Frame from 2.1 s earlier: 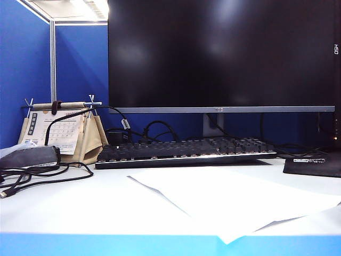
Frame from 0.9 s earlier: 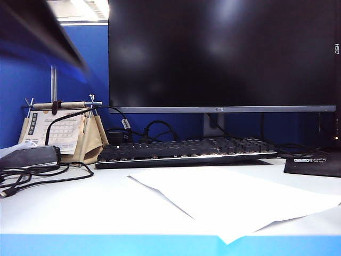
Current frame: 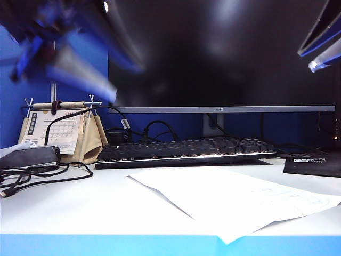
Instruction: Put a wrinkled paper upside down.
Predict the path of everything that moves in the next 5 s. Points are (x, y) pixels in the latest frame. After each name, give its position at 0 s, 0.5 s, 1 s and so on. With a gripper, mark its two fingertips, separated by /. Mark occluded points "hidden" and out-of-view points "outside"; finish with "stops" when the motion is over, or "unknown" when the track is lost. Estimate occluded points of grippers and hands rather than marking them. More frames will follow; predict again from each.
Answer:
wrinkled white paper: (230, 196) (230, 196) (230, 196) (230, 196) (230, 196) (230, 196) (230, 196) (230, 196) (241, 195) (256, 192) (272, 191)
left gripper: (115, 98)/(143, 70) (122, 180)/(160, 132) (126, 185)/(171, 148) (146, 183)/(190, 149) (179, 172)/(219, 138) (144, 170)/(189, 141) (134, 185)/(183, 158) (154, 198)/(201, 166) (169, 196)/(213, 165) (183, 193)/(218, 167) (195, 187)/(207, 178)
right gripper: (299, 54)/(311, 68) (288, 43)/(298, 58) (284, 36)/(293, 53) (282, 34)/(292, 52) (280, 31)/(291, 51) (281, 32)/(291, 52) (281, 33)/(292, 53) stops

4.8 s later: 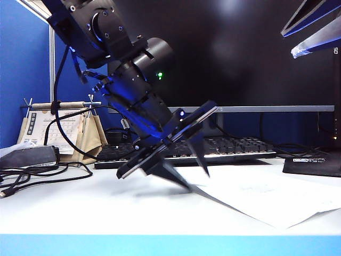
wrinkled white paper: (269, 191) (276, 190) (276, 190) (285, 187) (294, 177) (281, 165) (236, 164) (171, 146) (145, 92) (150, 62) (168, 98)
left gripper: (191, 190)/(209, 177) (201, 182)/(204, 180) (202, 190)/(233, 161) (220, 186)/(245, 158) (244, 170)/(251, 156) (243, 146)/(243, 144) (208, 129)/(209, 127) (156, 105)/(158, 105) (134, 53)/(136, 54) (145, 27)/(147, 27) (155, 79)/(157, 79)
right gripper: (282, 35)/(293, 55) (282, 35)/(293, 55) (282, 35)/(292, 55) (282, 36)/(293, 56) (283, 38)/(294, 57) (286, 32)/(297, 50) (291, 12)/(301, 30) (293, 0)/(303, 14) (289, 0)/(299, 11) (286, 0)/(296, 10) (282, 0)/(292, 10)

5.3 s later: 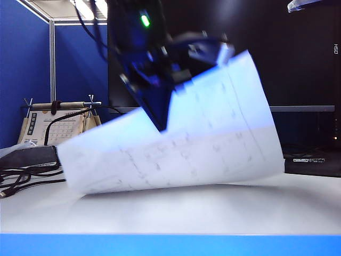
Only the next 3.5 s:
wrinkled white paper: (186, 138) (193, 174) (190, 182) (186, 182) stops
left gripper: (160, 131)/(163, 132) (178, 150)/(203, 159) (143, 70)/(169, 78) (82, 20)/(101, 17) (23, 76)/(37, 61) (7, 128)/(28, 123) outside outside
right gripper: (279, 0)/(289, 10) (277, 0)/(287, 11) (297, 4)/(310, 15) (314, 7)/(329, 18) outside outside outside outside

